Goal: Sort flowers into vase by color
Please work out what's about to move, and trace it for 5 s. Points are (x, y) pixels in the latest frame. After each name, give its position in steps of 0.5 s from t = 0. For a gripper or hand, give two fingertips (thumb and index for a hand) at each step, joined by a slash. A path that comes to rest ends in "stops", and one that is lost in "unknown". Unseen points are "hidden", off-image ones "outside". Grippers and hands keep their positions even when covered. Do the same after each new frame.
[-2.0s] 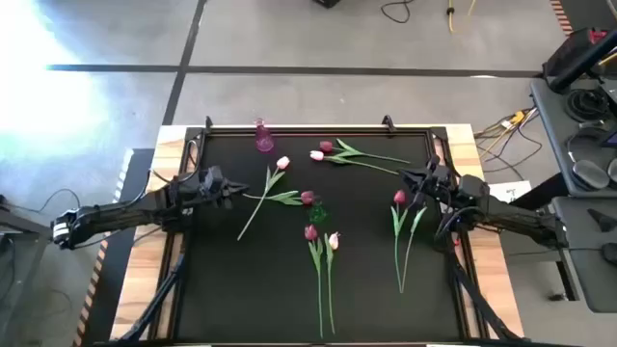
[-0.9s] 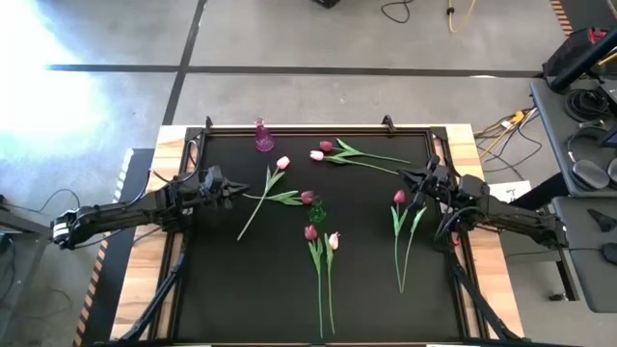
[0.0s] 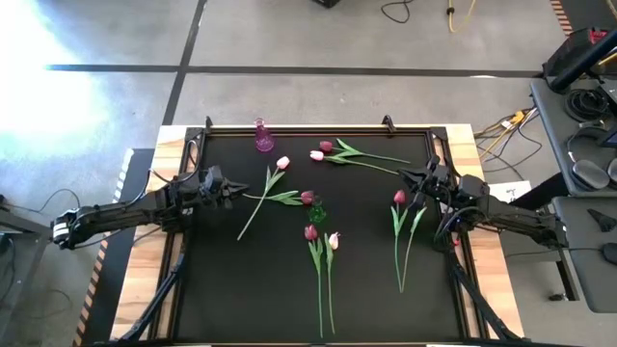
dark red tulip: (398, 234) (398, 234) (398, 234) (398, 234) (398, 234) (398, 234) (398, 234) (398, 234) (370, 202) (342, 171) (324, 148)
robot's left gripper: (249, 189)/(249, 189) (249, 189)/(249, 189) (249, 189)/(249, 189) (249, 188)/(249, 188) (250, 186)/(250, 186) (250, 186)/(250, 186) (249, 185)/(249, 185) (249, 184)/(249, 184) (250, 182)/(250, 182) (253, 171)/(253, 171) (254, 171)/(254, 171)
robot's right gripper: (393, 172)/(393, 172) (398, 163)/(398, 163) (401, 158)/(401, 158) (386, 175)/(386, 175) (393, 187)/(398, 186) (394, 209)/(402, 208) (402, 221)/(413, 220) (394, 226)/(403, 226) (385, 221)/(386, 221) (333, 162)/(333, 162) (313, 136)/(313, 136)

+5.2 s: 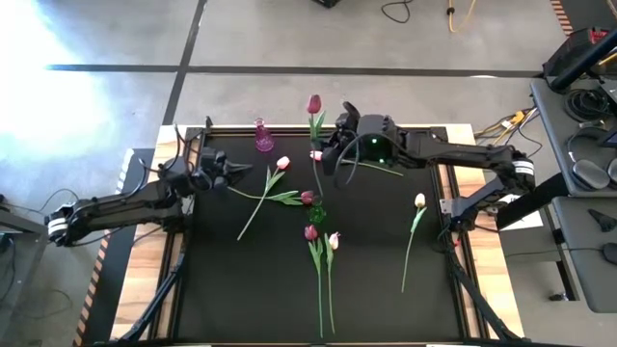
dark red tulip: (316, 139) (312, 153) (309, 163) (309, 168) stops
pink tulip: (265, 193) (265, 193) (265, 193) (265, 193) (265, 193) (265, 193) (265, 190) (260, 147) (255, 98) (252, 66) (254, 67)
robot's left gripper: (254, 168)/(254, 168) (257, 168)/(257, 168) (259, 171)/(259, 171) (257, 179)/(257, 179) (256, 183)/(256, 183) (260, 186)/(266, 190) (267, 180)/(272, 183) (269, 142)/(269, 142) (251, 82)/(251, 82) (252, 59)/(252, 59) (252, 61)/(252, 61)
robot's right gripper: (312, 141)/(312, 141) (307, 151)/(307, 150) (309, 162)/(311, 160) (314, 168)/(319, 162) (345, 167)/(348, 162) (365, 152)/(365, 152) (365, 151)/(365, 151) (366, 148)/(366, 148) stops

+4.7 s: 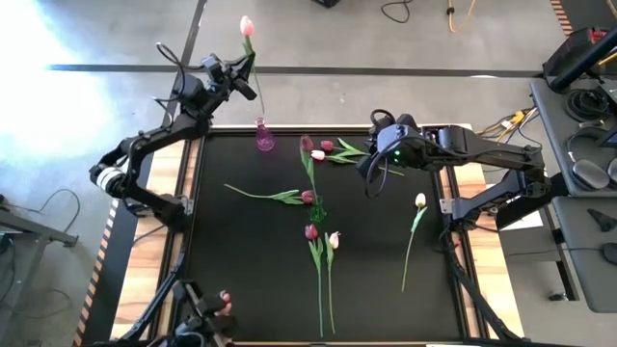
pink tulip: (254, 60) (254, 72) (254, 84) (261, 98) (265, 104) stops
dark red tulip: (358, 152) (358, 152) (358, 152) (358, 152) (358, 152) (358, 152) (358, 152) (359, 151) (359, 129) (355, 110) (342, 98)
hand on the left: (229, 306)/(224, 294) (228, 311)/(223, 301) (227, 313)/(222, 302) (224, 322)/(220, 310) outside outside outside outside outside outside outside
robot's left gripper: (253, 55)/(253, 55) (252, 67)/(252, 67) (253, 77)/(254, 78) (255, 89)/(259, 93) (244, 109)/(248, 113) (224, 125)/(227, 129) stops
robot's right gripper: (366, 144)/(366, 144) (366, 143)/(367, 142) (364, 141)/(364, 141) (362, 143)/(366, 139) (360, 150)/(362, 145) (362, 141)/(364, 139) (356, 154)/(359, 147) (356, 154)/(358, 149) (357, 137)/(357, 137) (357, 97)/(357, 96) (337, 108)/(338, 108)

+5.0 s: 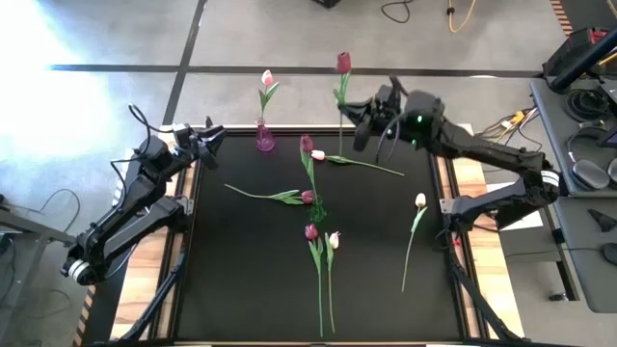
dark red tulip: (342, 98) (333, 124) (323, 149) (318, 163) (315, 171) (309, 178) stops
robot's left gripper: (224, 128)/(227, 132) (224, 129)/(227, 132) (225, 130)/(228, 133) (225, 130)/(228, 133) (225, 130)/(228, 133) (225, 130)/(228, 134) (230, 137)/(230, 137) (237, 147)/(237, 147) stops
robot's right gripper: (337, 108)/(338, 108) (330, 136)/(330, 136) (319, 153)/(319, 152) (313, 165)/(314, 164) (311, 172)/(314, 167) (313, 174)/(317, 168) (345, 175)/(345, 174) (366, 171)/(366, 171) (364, 166)/(364, 166) (396, 209)/(399, 209) (413, 215)/(422, 215)

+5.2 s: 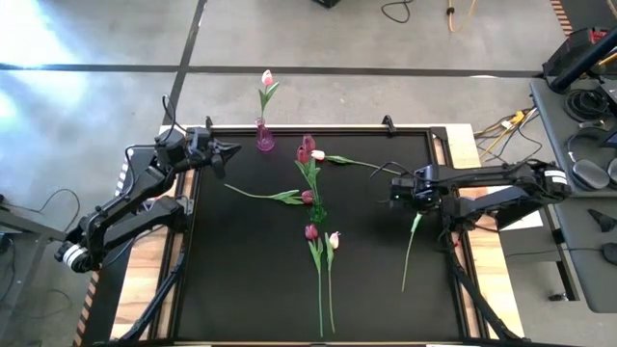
pale pink tulip: (413, 236) (413, 236) (413, 236) (413, 236) (409, 234) (402, 233) (402, 233) (402, 233) (402, 233) (402, 233) (390, 226)
robot's right gripper: (413, 213)/(424, 214) (412, 223)/(419, 219) (411, 222)/(420, 221) (412, 227)/(420, 228) (407, 225)/(411, 225) (386, 199)/(386, 199) (401, 194)/(404, 194) (406, 211)/(416, 213) (406, 218)/(412, 219) (403, 218)/(407, 219) (387, 208)/(387, 208)

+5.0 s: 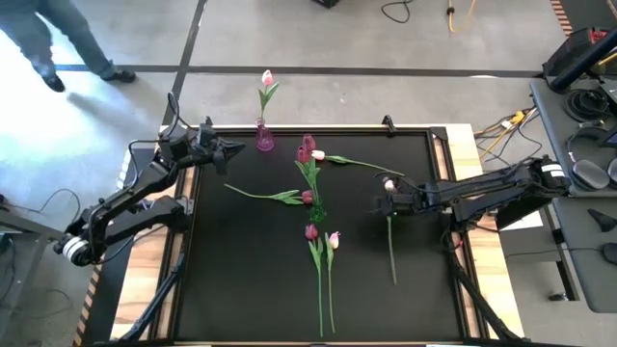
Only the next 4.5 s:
pale pink tulip: (390, 226) (370, 158) (341, 101) (284, 91) (262, 87) (261, 87) (260, 86) (259, 85) (244, 89) (238, 84)
robot's left gripper: (246, 146)/(246, 146) (244, 133)/(244, 133) (245, 107)/(245, 110) (254, 102)/(253, 107) (256, 98)/(256, 104) (263, 92)/(262, 96) (263, 92)/(263, 92) (261, 91)/(261, 91) (244, 92)/(244, 92) (238, 88)/(238, 88)
robot's right gripper: (387, 208)/(387, 208) (367, 144)/(367, 144) (333, 94)/(334, 93) (272, 84)/(272, 84) (258, 83)/(258, 83) (257, 87)/(257, 87) (258, 82)/(258, 82) (272, 83)/(277, 72) (322, 74)/(322, 73) (339, 76)/(339, 76)

